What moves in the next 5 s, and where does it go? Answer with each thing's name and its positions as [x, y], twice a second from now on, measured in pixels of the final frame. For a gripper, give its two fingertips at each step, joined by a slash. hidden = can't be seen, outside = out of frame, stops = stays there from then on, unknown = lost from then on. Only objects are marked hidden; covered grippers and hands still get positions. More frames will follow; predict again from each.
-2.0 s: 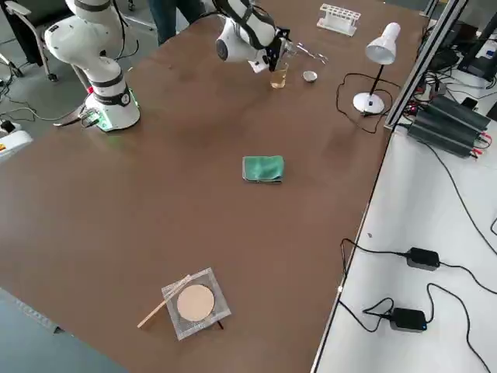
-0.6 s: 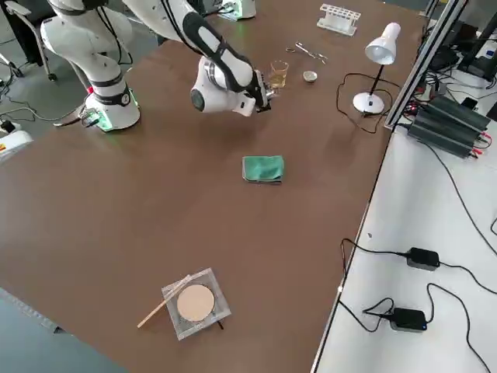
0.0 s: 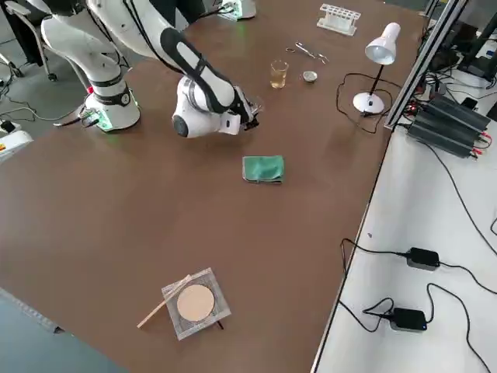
empty clear glass beaker: [250, 108] [236, 119] [225, 129] [223, 133] [219, 136] [216, 139] [216, 140] stops
robot's right gripper: [258, 113]/[253, 105] [241, 126]/[236, 119] [231, 131]/[225, 126] [232, 135]/[225, 131] [226, 140]/[218, 136] [225, 139]/[217, 136] [223, 141]/[215, 138] [223, 141]/[215, 138] [225, 142]/[213, 137] [227, 144]/[209, 137] [228, 145]/[209, 136]

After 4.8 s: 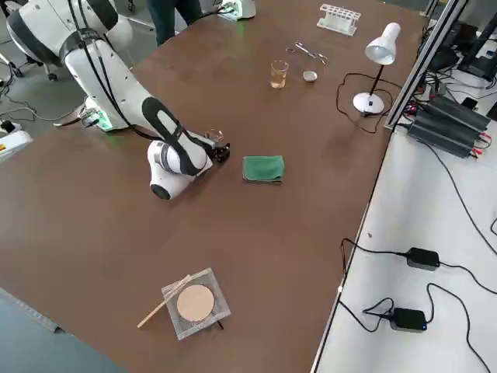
robot's right gripper: [228, 145]/[209, 137] [228, 143]/[209, 134] [228, 142]/[208, 134] [223, 141]/[203, 134] [221, 137]/[201, 130] [220, 134]/[199, 127] [220, 131]/[199, 125] [220, 128]/[198, 121] [225, 123]/[202, 113] [239, 114]/[218, 100] [260, 105]/[241, 85]

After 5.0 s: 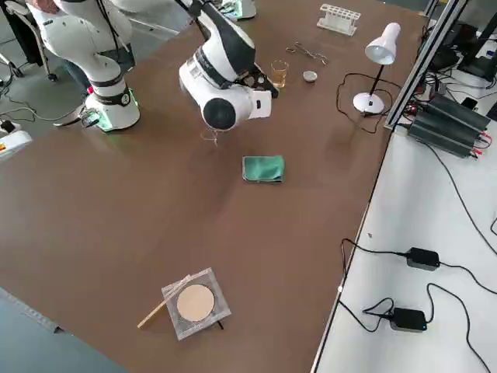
robot's right gripper: [260, 105]/[241, 85] [272, 101]/[259, 75] [275, 103]/[272, 74] [267, 97]/[276, 73] [277, 79]/[288, 57] [279, 74]/[290, 53] [275, 68]/[288, 48] [255, 64]/[272, 45] [239, 49]/[259, 30] [240, 47]/[259, 29] [244, 48]/[263, 30]

